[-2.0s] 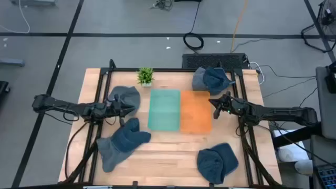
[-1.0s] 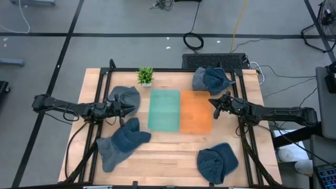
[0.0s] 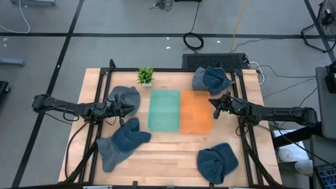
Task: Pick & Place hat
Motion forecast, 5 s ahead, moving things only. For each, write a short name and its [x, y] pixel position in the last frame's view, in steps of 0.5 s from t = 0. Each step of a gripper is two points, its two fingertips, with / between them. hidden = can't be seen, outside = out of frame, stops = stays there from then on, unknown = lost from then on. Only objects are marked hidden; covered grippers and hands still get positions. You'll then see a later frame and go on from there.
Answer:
robot's left gripper: [135, 107]/[135, 109] [135, 107]/[135, 109] [134, 101]/[135, 108] [135, 98]/[137, 107] [136, 96]/[138, 106] [133, 99]/[133, 108] [127, 101]/[126, 112] [124, 102]/[122, 114] stops

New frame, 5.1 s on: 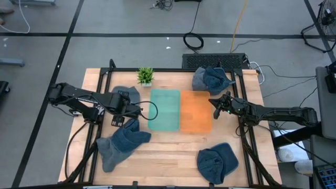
gray baseball cap: [124, 101] [124, 101] [124, 101] [124, 101] [124, 101] [124, 101] [124, 101] [123, 101] [123, 102] [127, 100] [134, 95]
robot's left gripper: [122, 103]/[119, 115] [124, 104]/[120, 115] [126, 103]/[123, 114] [123, 105]/[120, 116] [123, 104]/[119, 114] [122, 107]/[120, 111] [122, 109]/[122, 109] [119, 104]/[119, 104] [116, 102]/[116, 102] [122, 97]/[122, 97] [129, 91]/[129, 91]

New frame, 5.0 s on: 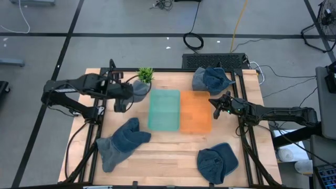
gray baseball cap: [133, 95] [141, 100] [147, 100] [155, 99] [160, 95] [160, 95] [166, 95] [173, 97] [182, 95] [185, 96] [184, 97]
robot's left gripper: [129, 91]/[129, 92] [137, 94]/[137, 94] [142, 95]/[142, 95] [149, 92]/[149, 92] [152, 89]/[152, 89] [154, 87]/[154, 87] [156, 85]/[156, 85] [165, 84]/[165, 84] [172, 83]/[172, 83] [175, 84]/[175, 84] [175, 83]/[175, 83]
robot's right gripper: [209, 101]/[209, 101] [209, 101]/[209, 101] [209, 101]/[209, 101] [209, 100]/[209, 100] [206, 99]/[207, 98] [207, 104]/[207, 96] [211, 101]/[209, 95] [209, 104]/[206, 97] [203, 103]/[200, 94] [193, 107]/[188, 97] [191, 117]/[184, 105]

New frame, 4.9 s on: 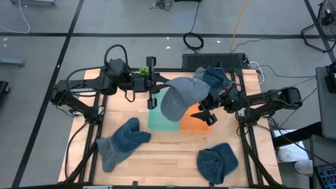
gray baseball cap: [184, 97] [186, 100] [187, 101] [188, 105] [185, 107] [179, 111] [174, 115] [171, 117] [168, 119] stops
robot's left gripper: [175, 83]/[175, 83] [176, 83]/[176, 84] [176, 81]/[176, 82] [171, 83]/[171, 85] [160, 85]/[159, 92] [155, 91]/[154, 98] [158, 93]/[155, 106] [164, 98]/[161, 110] [167, 108]/[163, 119] [167, 109]/[165, 117] [167, 113]/[166, 115]
robot's right gripper: [191, 115]/[184, 104] [191, 115]/[188, 110] [189, 113]/[189, 113] [192, 118]/[192, 117] [189, 117]/[189, 117] [188, 120]/[188, 120] [184, 123]/[184, 123] [177, 124]/[177, 124] stops

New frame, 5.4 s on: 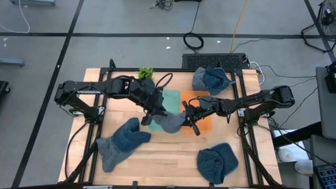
gray baseball cap: [169, 121] [167, 111] [166, 102] [164, 102] [163, 110] [164, 111] stops
robot's left gripper: [167, 114]/[167, 114] [167, 104]/[167, 104] [164, 92]/[164, 93] [164, 94]/[164, 95] [165, 103]/[165, 104] [165, 96]/[166, 97] [165, 99]/[165, 99] [164, 97]/[164, 98] [165, 95]/[167, 102] [165, 98]/[165, 109] [163, 103]/[164, 111]
robot's right gripper: [175, 124]/[174, 123] [182, 117]/[182, 107] [192, 101]/[194, 90] [193, 98]/[197, 87] [193, 98]/[197, 87] [193, 98]/[197, 87] [193, 98]/[197, 87] [193, 98]/[197, 87] [193, 98]/[197, 87] [193, 99]/[196, 88] [192, 100]/[195, 90]

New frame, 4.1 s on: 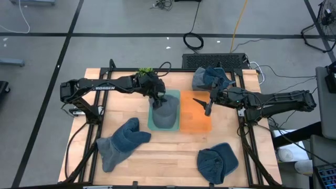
robot's left gripper: [166, 92]/[167, 101] [162, 98]/[163, 109] [164, 105]/[164, 112] [163, 101]/[163, 109] [160, 96]/[161, 109] [154, 100]/[153, 112] [139, 88]/[142, 101] [128, 82]/[134, 92] [131, 85]/[136, 95] stops
robot's right gripper: [193, 98]/[197, 87] [193, 100]/[196, 88] [191, 101]/[195, 90] [191, 101]/[195, 90] [191, 101]/[195, 90] [191, 101]/[195, 90] [191, 102]/[194, 91] [189, 97]/[196, 88] [183, 89]/[191, 81] [198, 63]/[209, 59] [207, 49]/[219, 46]

